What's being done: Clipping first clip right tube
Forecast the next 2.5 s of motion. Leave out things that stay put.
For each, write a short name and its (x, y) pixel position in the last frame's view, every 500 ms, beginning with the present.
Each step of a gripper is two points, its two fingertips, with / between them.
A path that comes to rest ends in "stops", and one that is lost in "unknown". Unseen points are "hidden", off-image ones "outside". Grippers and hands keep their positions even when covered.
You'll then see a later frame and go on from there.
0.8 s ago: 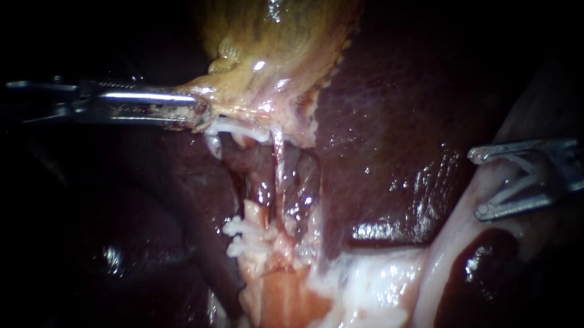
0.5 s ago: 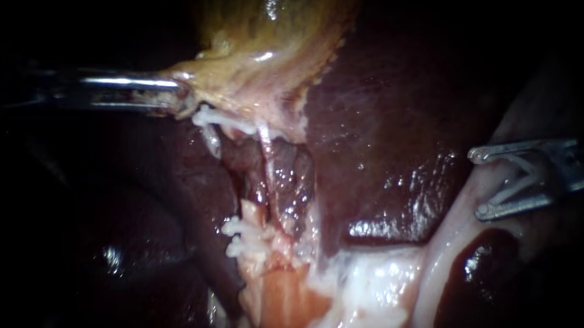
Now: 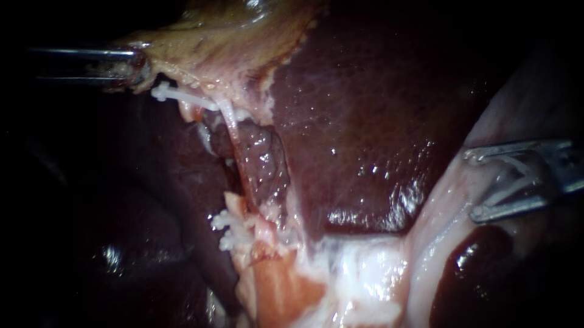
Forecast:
yellow-green gallbladder: (233, 44) (234, 44) (235, 44) (238, 46) (242, 48) (245, 50)
thin pink tube: (241, 159) (242, 159) (244, 161) (238, 172) (233, 182) (233, 187)
white surgical clip: (505, 178) (405, 200) (296, 194) (267, 231) (243, 263) (241, 271)
left gripper: (146, 60)/(142, 81) (149, 61)/(145, 83) (151, 62)/(147, 84) (154, 63)/(150, 85) (157, 64)/(154, 87) (160, 67)/(156, 89)
right gripper: (464, 156)/(471, 215) (360, 182)/(366, 241) (263, 174)/(253, 226) (230, 211)/(225, 263) (203, 245)/(202, 295) (198, 261)/(198, 300)

